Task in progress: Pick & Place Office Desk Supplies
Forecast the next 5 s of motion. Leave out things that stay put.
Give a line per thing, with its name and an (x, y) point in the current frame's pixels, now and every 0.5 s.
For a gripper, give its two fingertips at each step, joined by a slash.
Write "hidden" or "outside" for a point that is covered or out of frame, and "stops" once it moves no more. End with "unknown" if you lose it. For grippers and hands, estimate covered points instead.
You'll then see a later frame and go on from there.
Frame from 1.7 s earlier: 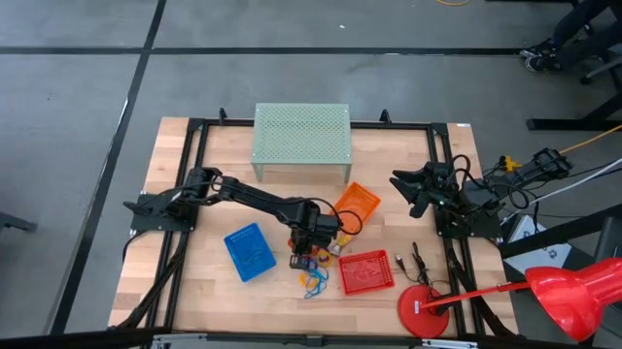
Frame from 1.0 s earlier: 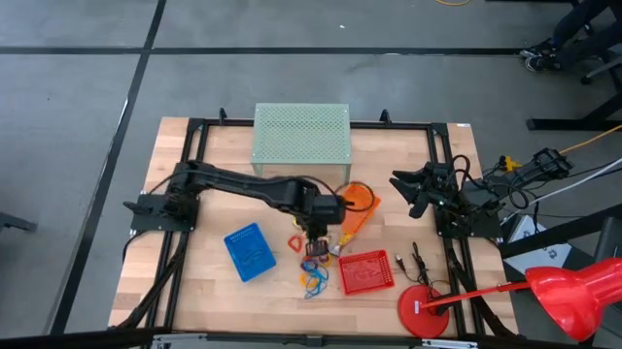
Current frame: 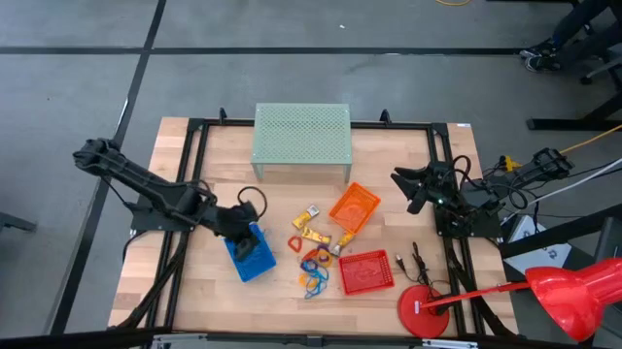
robot's left gripper: (261, 245)/(261, 245) (249, 248)/(250, 251) (259, 246)/(260, 254) (291, 252)/(290, 259) (311, 273)/(306, 281) (321, 283)/(318, 292) (313, 293)/(309, 301) (313, 292)/(309, 301) (311, 297)/(308, 303) (305, 293)/(304, 295) (328, 280)/(328, 280)
robot's right gripper: (391, 175)/(395, 169) (390, 176)/(393, 170) (390, 176)/(393, 170) (389, 176)/(393, 171) (389, 178)/(392, 172) (384, 193)/(385, 185) (383, 193)/(385, 186) (379, 196)/(382, 188) stops

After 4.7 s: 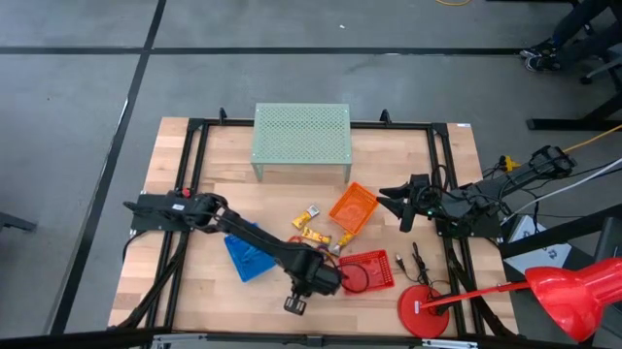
light blue clip: hidden hidden hidden (287, 243) (270, 249) (254, 254) stops
robot's left gripper: (307, 292)/(307, 293) (334, 264)/(334, 265) (324, 265)/(324, 265) (282, 244)/(282, 244) (256, 248)/(257, 248) (252, 250)/(255, 255) (270, 255)/(271, 262) (303, 274)/(303, 285) (321, 292)/(322, 303) (320, 294)/(322, 305) (318, 301)/(319, 302)

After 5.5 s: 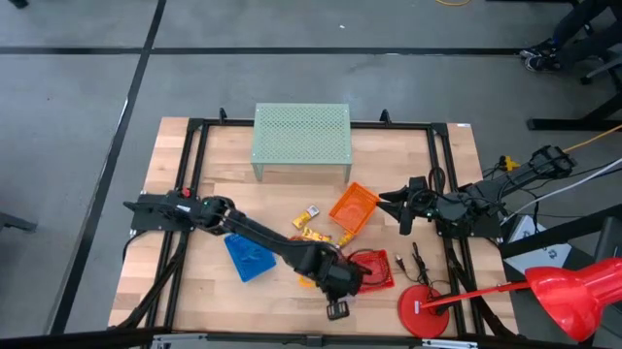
light blue clip: (345, 300) (363, 274) (360, 275) (354, 273) (332, 252) (287, 250) (251, 248) (248, 253) stops
robot's left gripper: (342, 300)/(342, 300) (361, 277)/(361, 277) (360, 275)/(360, 275) (365, 275)/(365, 276) (334, 244)/(334, 244) (272, 231)/(272, 231) (255, 242)/(255, 242) (251, 244)/(251, 246) (258, 241)/(256, 245) (290, 247)/(289, 254) (306, 262)/(303, 267)
robot's right gripper: (376, 203)/(379, 196) (376, 202)/(379, 194) (377, 201)/(380, 194) (377, 200)/(380, 193) (378, 193)/(382, 187) (380, 189)/(384, 184) (377, 190)/(382, 186) (374, 193)/(379, 189) (373, 192)/(378, 189) (374, 192)/(378, 188) (372, 197)/(376, 193)

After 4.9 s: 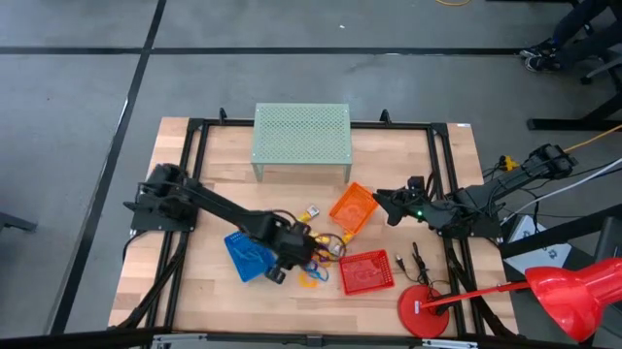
light blue clip: (311, 270) (311, 270) hidden hidden hidden hidden (305, 263) (278, 259) (252, 255) stops
robot's left gripper: (302, 260)/(299, 266) (306, 265)/(303, 271) (306, 267)/(302, 272) (309, 267)/(306, 272) (305, 268)/(303, 270) (308, 270)/(308, 270) (306, 262)/(306, 263) (290, 257)/(290, 257) (245, 250)/(245, 250) (247, 249)/(247, 251) (251, 237)/(253, 240)

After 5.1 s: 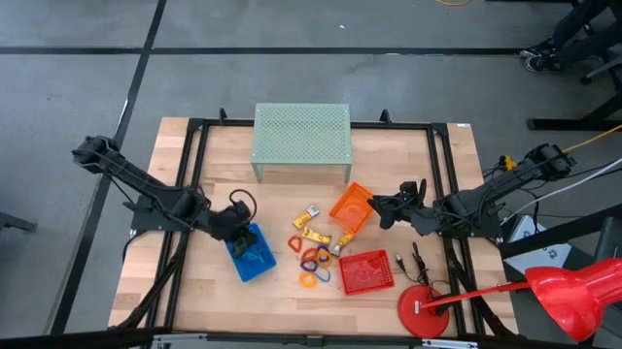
light blue clip: (321, 273) (321, 273) hidden hidden (321, 273) hidden hidden hidden (291, 209) (278, 224) (265, 250)
robot's left gripper: (258, 239)/(259, 242) (301, 250)/(301, 254) (322, 278)/(320, 284) (325, 280)/(323, 286) (321, 275)/(319, 281) (319, 286)/(318, 287) (335, 270)/(335, 270) (319, 244)/(319, 244) (304, 219)/(304, 219) (287, 232)/(287, 232) (267, 262)/(267, 262)
robot's right gripper: (368, 200)/(373, 197) (366, 206)/(371, 202) (365, 212)/(370, 207) (365, 218)/(369, 212) (365, 217)/(369, 212) (364, 213)/(369, 208) (362, 211)/(366, 206) (362, 207)/(366, 202) stops

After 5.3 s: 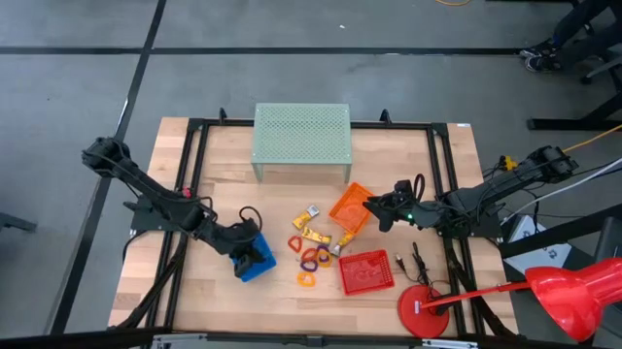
robot's left gripper: (265, 263)/(265, 263) (257, 265)/(257, 265) (250, 260)/(253, 266) (271, 244)/(273, 251) (277, 215)/(277, 222) (247, 211)/(248, 218) (240, 210)/(242, 216) (244, 210)/(246, 216) stops
robot's right gripper: (363, 203)/(367, 199) (363, 203)/(367, 199) (363, 203)/(367, 199) (361, 200)/(360, 195) (326, 231)/(328, 218) (316, 252)/(316, 240) (316, 261)/(317, 250) (312, 256)/(313, 246) (310, 253)/(312, 243) (311, 253)/(314, 244) (305, 244)/(305, 243)

